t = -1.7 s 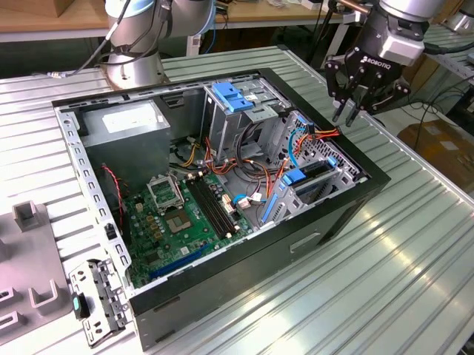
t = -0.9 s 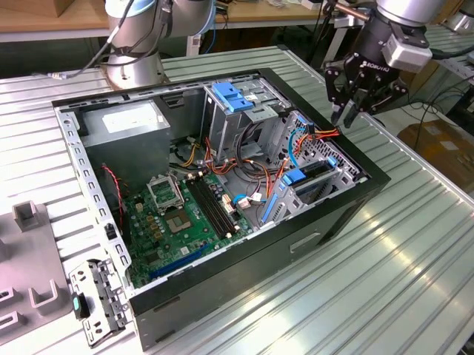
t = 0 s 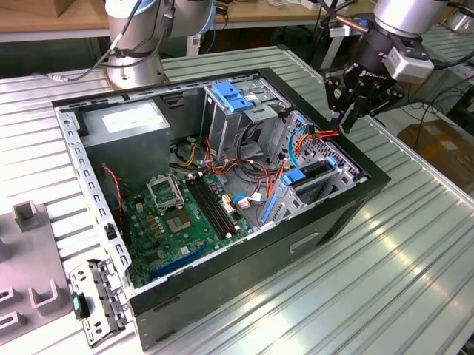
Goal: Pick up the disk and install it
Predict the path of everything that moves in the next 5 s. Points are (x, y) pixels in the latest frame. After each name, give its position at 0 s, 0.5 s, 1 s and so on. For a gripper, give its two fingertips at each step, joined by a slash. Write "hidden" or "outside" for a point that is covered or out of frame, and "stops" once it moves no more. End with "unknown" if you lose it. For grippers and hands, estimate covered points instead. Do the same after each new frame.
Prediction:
gripper: (335, 125)/(346, 127) (334, 127)/(345, 128) (335, 128)/(343, 129) (339, 125)/(343, 125) (340, 124)/(343, 124) (340, 124)/(343, 124) (338, 124)/(342, 125) (335, 127)/(338, 127) stops

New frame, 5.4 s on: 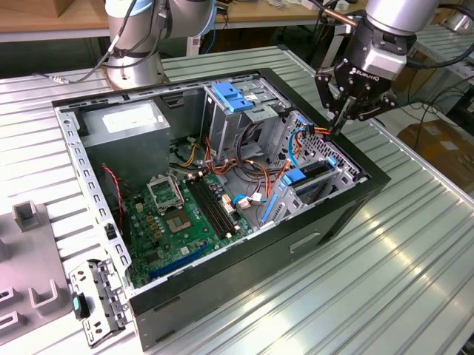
black SATA power connector: (331, 133) (330, 134) (328, 135) (327, 136) (327, 136) (327, 136) (327, 136) (327, 137) (325, 138) stops
gripper: (332, 128)/(336, 129) (332, 128)/(336, 130) (330, 129)/(333, 131) (329, 129)/(333, 131) (329, 129)/(333, 131) (329, 129)/(333, 131) (329, 130)/(333, 131) (329, 130)/(333, 132) (329, 130)/(333, 132) (328, 131)/(331, 134) (323, 134)/(326, 136)

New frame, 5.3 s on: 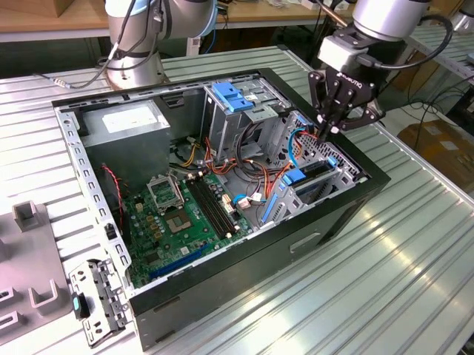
black SATA power connector: (321, 140) (321, 142) (319, 144) (317, 147) (318, 151) (318, 154) (318, 157) stops
gripper: (323, 135)/(326, 137) (324, 137)/(327, 139) (323, 138)/(326, 140) (321, 140)/(323, 143) (323, 147)/(325, 150) (322, 150)/(324, 153) (322, 153)/(325, 156) stops

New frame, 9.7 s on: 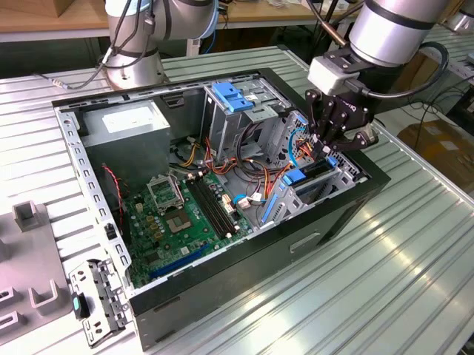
gripper: (319, 154)/(319, 155) (319, 152)/(320, 152) (326, 140)/(327, 141) (325, 131)/(325, 131) (317, 124)/(317, 124) (314, 123)/(314, 124) (309, 124)/(316, 129) (309, 119)/(318, 125) (307, 119)/(316, 125) (306, 124)/(315, 130) (310, 130)/(314, 132)

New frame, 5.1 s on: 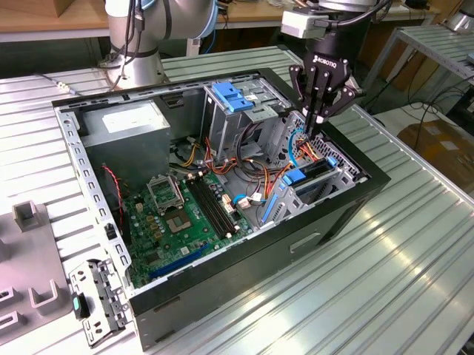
blue SATA data cable plug: (309, 132) (309, 133) (310, 135) (311, 140) (312, 144) stops
gripper: (311, 131)/(314, 132) (311, 131)/(314, 133) (312, 134)/(315, 136) (315, 141)/(318, 143) (315, 145)/(318, 147) stops

